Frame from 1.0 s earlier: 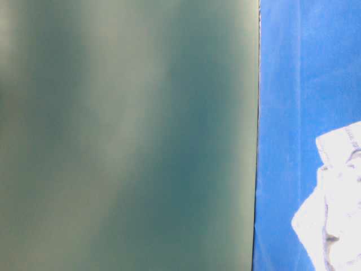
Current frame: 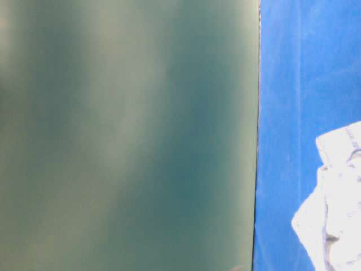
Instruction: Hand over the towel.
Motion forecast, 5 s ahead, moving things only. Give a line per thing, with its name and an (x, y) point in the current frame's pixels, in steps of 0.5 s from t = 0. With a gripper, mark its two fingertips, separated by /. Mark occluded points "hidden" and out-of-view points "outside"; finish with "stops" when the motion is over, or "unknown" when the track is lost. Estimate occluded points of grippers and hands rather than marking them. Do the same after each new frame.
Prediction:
white towel with blue stripes: (336, 203) (342, 189) (341, 182) (153, 160) (72, 152) (72, 153) (73, 167) (74, 179) (73, 177) (71, 170) (71, 143)
left gripper: outside (346, 244)/(354, 253) (341, 243)/(358, 252) (153, 196)/(165, 205) (72, 175)/(82, 185) (72, 175)/(82, 185) (74, 177)/(83, 186) (76, 178)/(84, 187) (71, 183)/(82, 193) (52, 202)/(75, 209) (21, 254)/(30, 256)
right gripper: outside outside outside outside outside (59, 80)/(71, 86) (64, 120)/(75, 120) (70, 151)/(78, 147) (70, 147)/(77, 144) (64, 135)/(71, 133) (60, 108)/(68, 107)

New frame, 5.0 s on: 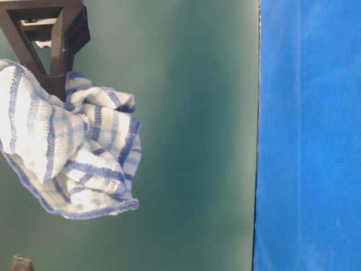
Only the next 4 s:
white towel with blue stripes: (71, 141) (239, 163) (338, 177) (337, 178) (328, 172) (327, 167) stops
left gripper: (19, 257)/(27, 260) (23, 255)/(32, 257) (24, 255)/(33, 257) (27, 255)/(35, 258) (29, 256)/(37, 258) (29, 256)/(38, 258) (30, 256)/(38, 258) outside outside
right gripper: (59, 106)/(68, 106) (207, 131)/(215, 128) (357, 142)/(359, 138) (349, 143)/(349, 138) (278, 134)/(269, 132) (108, 104)/(115, 101) (65, 84)/(77, 90) outside outside

